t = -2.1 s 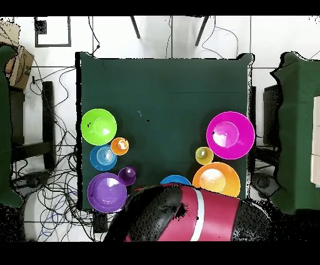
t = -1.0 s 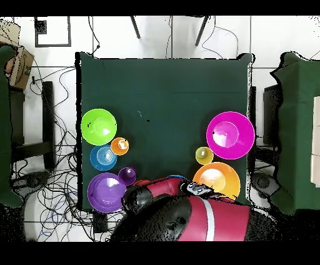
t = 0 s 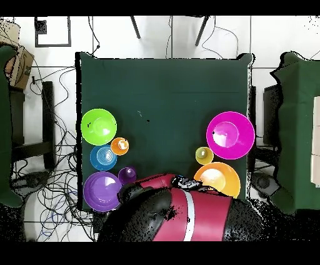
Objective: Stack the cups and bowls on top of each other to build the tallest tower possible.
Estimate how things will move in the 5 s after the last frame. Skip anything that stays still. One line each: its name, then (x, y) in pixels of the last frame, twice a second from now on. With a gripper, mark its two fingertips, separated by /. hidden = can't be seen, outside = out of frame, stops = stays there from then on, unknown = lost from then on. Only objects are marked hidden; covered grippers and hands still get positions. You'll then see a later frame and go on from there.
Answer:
small red bowl: (143, 192) (143, 192) (144, 192) (146, 190) (146, 190) (147, 189) (147, 187) (147, 187) (147, 188) (146, 188) (146, 194)
gripper: (126, 194)/(134, 189) (127, 193)/(135, 189) (132, 188)/(139, 184) (135, 189)/(136, 188) (134, 188)/(136, 187) (134, 189)/(135, 189) (136, 191)/(136, 191) (136, 192)/(136, 192) (135, 194)/(135, 194) (135, 194)/(135, 194) (134, 198)/(134, 198)

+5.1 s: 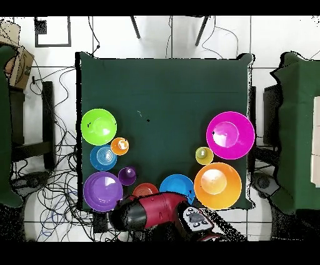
small red bowl: (146, 196) (144, 202) (142, 204) hidden hidden (138, 191) (137, 189) hidden hidden hidden hidden
gripper: (134, 200)/(134, 200) (133, 208)/(133, 208) (129, 208)/(129, 208) (126, 205)/(126, 205) (125, 200)/(125, 200) (125, 196)/(125, 196) (125, 193)/(125, 193) (125, 194)/(125, 194) stops

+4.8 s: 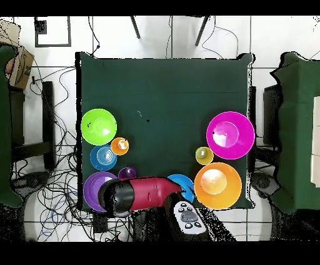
small red bowl: hidden (136, 189) (135, 186) (134, 185) hidden hidden hidden (141, 161) (141, 159) (148, 157) (155, 149)
gripper: (124, 196)/(124, 196) (123, 193)/(123, 193) (121, 190)/(121, 190) (121, 187)/(121, 187) (124, 180)/(124, 180) (132, 169)/(132, 169) (132, 162)/(132, 162) (130, 159)/(130, 159) (130, 162)/(130, 162) (137, 161)/(137, 161) (146, 155)/(146, 155)

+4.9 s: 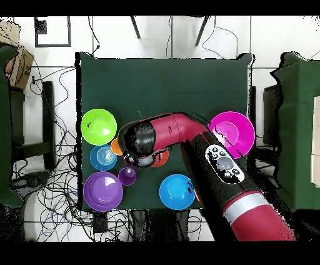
small red bowl: (154, 153) (158, 136) (152, 118) (141, 118) (151, 123) (161, 124) (167, 127) (166, 129) (162, 128) (161, 128) (158, 127)
gripper: (142, 158)/(142, 158) (150, 142)/(150, 142) (141, 124)/(141, 124) (129, 124)/(129, 124) (142, 127)/(142, 127) (154, 127)/(154, 127) (156, 131)/(156, 131) (153, 132)/(153, 132) (150, 131)/(150, 131) (149, 131)/(149, 131) (147, 131)/(147, 131)

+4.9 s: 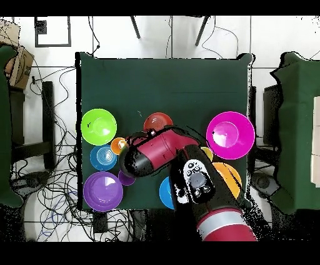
small red bowl: (158, 127) (158, 127) (156, 117) (155, 108) (157, 106) (160, 107) hidden hidden hidden hidden (153, 119)
gripper: (147, 131)/(147, 131) (147, 130)/(147, 130) (146, 119)/(146, 119) (143, 110)/(143, 110) (145, 108)/(145, 108) (151, 113)/(151, 113) (155, 120)/(155, 120) (150, 121)/(150, 121) (146, 125)/(155, 121) stops

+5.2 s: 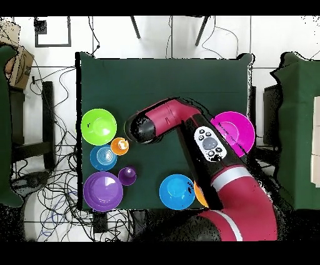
gripper: (146, 125)/(154, 121) (148, 122)/(157, 118) (148, 131)/(157, 127) (144, 143)/(152, 138) (139, 148)/(147, 143) (135, 154)/(143, 149) (130, 163)/(138, 158) (127, 167)/(136, 162) (123, 167)/(132, 163) (116, 166)/(125, 163) (111, 166)/(120, 163)

